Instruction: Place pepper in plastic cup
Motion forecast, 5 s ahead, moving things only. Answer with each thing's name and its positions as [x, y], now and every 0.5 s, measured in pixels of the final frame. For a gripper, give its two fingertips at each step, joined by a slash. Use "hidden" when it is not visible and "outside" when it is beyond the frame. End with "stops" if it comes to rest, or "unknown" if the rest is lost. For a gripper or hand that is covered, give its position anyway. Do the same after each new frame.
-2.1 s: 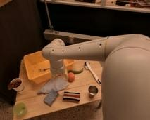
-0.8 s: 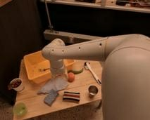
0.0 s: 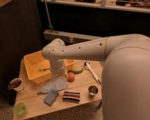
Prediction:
robot's right gripper: [52, 78]/[67, 77] [52, 78]/[67, 77] [52, 78]/[67, 77] [58, 71]/[73, 70] [63, 67]/[77, 65] [68, 68]/[82, 66] [78, 64]/[90, 61] [80, 64]/[89, 59] [80, 66]/[89, 57] [80, 66]/[88, 57] [80, 68]/[84, 58]

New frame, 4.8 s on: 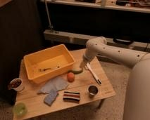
green pepper: [75, 72] [75, 72] [75, 72] [75, 72] [76, 72] [76, 72] [76, 72] [77, 70] [69, 66] [62, 63] [48, 66]
round orange fruit: [71, 77] [71, 77] [71, 77] [71, 77] [68, 79] [67, 79] stops
robot's right gripper: [80, 67]/[85, 58] [79, 69]/[82, 59] [79, 70]/[81, 61] [77, 71]/[78, 62] [73, 74]/[73, 65] [70, 75]/[70, 69] [70, 72]/[70, 72] [71, 69]/[71, 68] [70, 59]/[70, 58] [59, 56]/[59, 55] [41, 65]/[42, 65]

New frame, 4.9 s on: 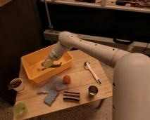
green pepper: [51, 65] [35, 70] [34, 70] [22, 81] [9, 92] [9, 100] [10, 109] [11, 113] [12, 111] stops
robot's right gripper: [44, 64]/[45, 63] [29, 69]/[29, 68] [28, 69]/[27, 68] [20, 76]/[19, 75] [1, 92]/[0, 91] outside outside outside [4, 112]/[4, 111] [1, 111]/[0, 110] [2, 112]/[2, 111]

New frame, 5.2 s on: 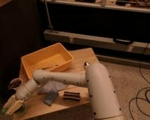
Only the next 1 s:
robot's right gripper: [3, 112]/[3, 111] [5, 113]/[4, 109] [8, 117]/[3, 104]

